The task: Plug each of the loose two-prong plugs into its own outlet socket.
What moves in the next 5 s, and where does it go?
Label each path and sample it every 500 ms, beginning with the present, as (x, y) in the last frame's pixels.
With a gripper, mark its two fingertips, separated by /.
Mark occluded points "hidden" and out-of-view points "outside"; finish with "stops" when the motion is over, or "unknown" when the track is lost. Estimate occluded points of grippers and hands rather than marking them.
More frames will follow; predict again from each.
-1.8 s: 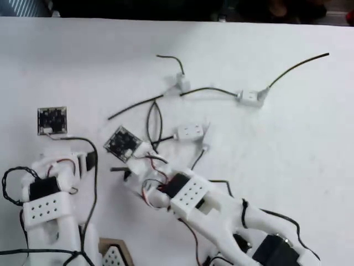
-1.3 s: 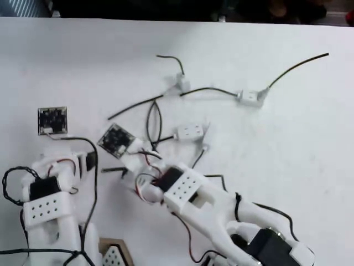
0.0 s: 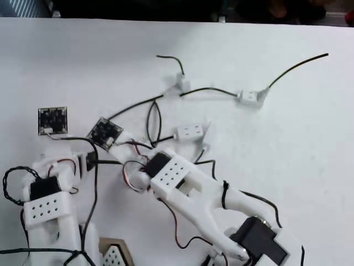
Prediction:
white joined plug and socket with wires: (178, 86) (178, 86) (178, 86) (178, 86) (178, 86) (178, 86) (190, 71) (191, 66) stops
right gripper: (138, 172)/(144, 163) (138, 172)/(144, 164) (138, 173)/(144, 165) (143, 176)/(149, 168) (145, 177)/(151, 169) (155, 142)/(161, 134) (189, 106)/(197, 101) (196, 102)/(208, 97) (181, 115)/(194, 108) (159, 146)/(172, 137) (158, 166)/(171, 155)

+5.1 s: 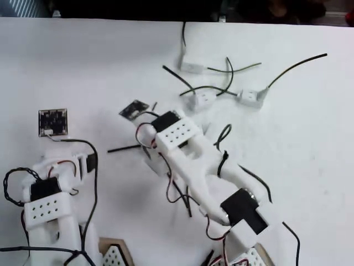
right gripper: (158, 168)/(171, 158) (164, 171)/(176, 161) (163, 170)/(175, 161) (167, 165)/(179, 156) (167, 169)/(178, 160) (166, 175)/(177, 165) (168, 177)/(176, 168) (167, 177)/(174, 169) (166, 176)/(172, 170) (165, 176)/(172, 171) (155, 166)/(162, 161)

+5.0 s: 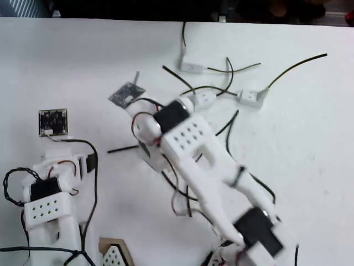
left gripper: (96, 155)/(92, 155) (93, 144)/(89, 144) (117, 145)/(113, 143) (141, 145)/(136, 142) (144, 144)/(139, 141) (121, 141)/(116, 141) stops
right gripper: (155, 166)/(162, 161) (147, 158)/(153, 152) (148, 158)/(154, 153) (150, 158)/(155, 153) (162, 146)/(168, 142) (187, 122)/(194, 119) (192, 123)/(198, 120) (196, 124)/(203, 121) stops

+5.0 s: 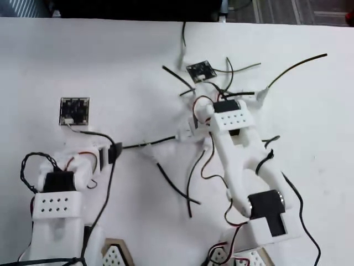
white socket with green wire: (191, 132) (189, 133) (189, 128) (190, 122) (193, 115) (193, 117) (193, 117) hidden hidden hidden hidden
white plug with black wire: (148, 155) (148, 155) (148, 155) (148, 155) (148, 155) (148, 155) hidden (188, 140) (185, 143) stops
left gripper: (122, 144)/(117, 143) (118, 143)/(113, 142) (118, 143)/(113, 142) (118, 143)/(113, 142) (113, 141)/(109, 141) (100, 136)/(96, 136) (97, 135)/(92, 135) stops
right gripper: (196, 125)/(203, 121) (193, 124)/(199, 121) (194, 119)/(200, 115) (195, 113)/(203, 109) (188, 119)/(200, 115) (153, 153)/(164, 144) (144, 170)/(154, 160) (174, 148)/(185, 141) (182, 143)/(191, 135) (182, 147)/(188, 136) (185, 153)/(188, 140)

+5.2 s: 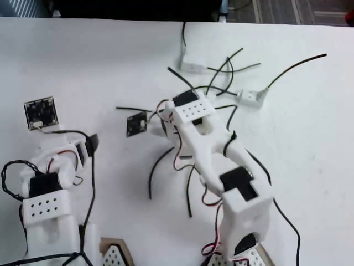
white socket with black wire: hidden (217, 150) (226, 146) (227, 145) (227, 145) (227, 145) (227, 145) (227, 145) (227, 145) (227, 145) hidden
white plug with black wire: (184, 145) (186, 148) (167, 139) (151, 139) (150, 141) (152, 142) (155, 142) (157, 142) (158, 144) hidden hidden
left gripper: (97, 135)/(92, 135) (97, 135)/(92, 135) (97, 135)/(92, 135) (97, 135)/(92, 135) (97, 135)/(92, 135) (97, 135)/(92, 135) (97, 135)/(92, 135) (97, 135)/(92, 135) (97, 135)/(92, 135) (96, 133)/(91, 133) (105, 130)/(85, 130)
right gripper: (186, 158)/(188, 143) (190, 151)/(191, 139) (167, 148)/(173, 136) (154, 156)/(163, 144) (157, 159)/(165, 147) (162, 161)/(169, 148) (166, 161)/(172, 149) (168, 159)/(173, 152) (169, 159)/(174, 153) (151, 141)/(157, 135) (150, 136)/(157, 131)

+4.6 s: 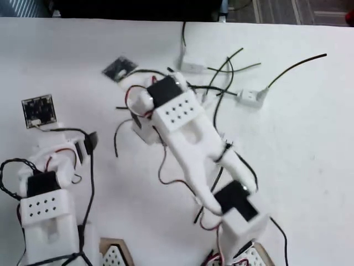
white socket with black wire: (227, 145) hidden hidden (227, 145) (227, 145) (227, 145) (227, 145) (227, 145) hidden hidden (195, 155)
left gripper: (96, 132)/(91, 133) (108, 130)/(83, 130) (123, 128)/(83, 125) (139, 136)/(101, 124) (141, 138)/(104, 126) (161, 148)/(126, 134) (192, 170)/(165, 151) (215, 201)/(195, 177) (197, 192)/(187, 180) (188, 180)/(183, 175) (195, 163)/(188, 157)
right gripper: (147, 136)/(153, 131) (151, 136)/(158, 131) (150, 140)/(159, 135) (140, 154)/(149, 147) (146, 152)/(153, 145) (188, 127)/(195, 123) (238, 98)/(245, 97) stops

